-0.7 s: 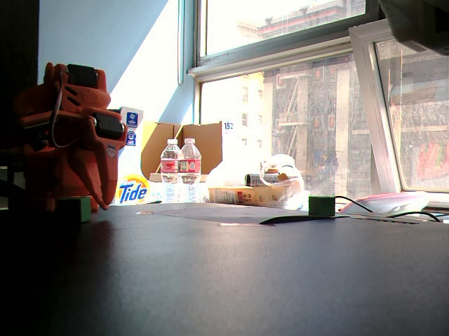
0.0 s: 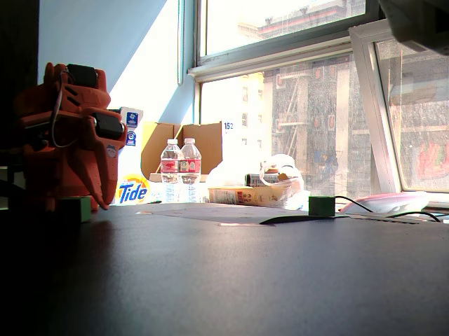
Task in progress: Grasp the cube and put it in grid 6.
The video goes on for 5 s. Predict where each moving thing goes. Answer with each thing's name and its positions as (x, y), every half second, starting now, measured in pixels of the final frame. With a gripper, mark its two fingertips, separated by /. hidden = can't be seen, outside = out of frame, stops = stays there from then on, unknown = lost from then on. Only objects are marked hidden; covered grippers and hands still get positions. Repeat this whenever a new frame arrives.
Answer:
green cube: (74, 209) (74, 209) (74, 209) (74, 209) (74, 209) (74, 209) (75, 207) (76, 204) (76, 201) (192, 41) (205, 196)
orange robot gripper: (106, 209)/(107, 204) (106, 209)/(107, 204) (106, 209)/(107, 204) (106, 201)/(112, 193) (96, 146)/(97, 126) (79, 172)/(64, 165) (73, 208)/(57, 212) (74, 208)/(64, 213) (76, 209)/(70, 214) (179, 52)/(201, 37) (196, 206)/(220, 203)

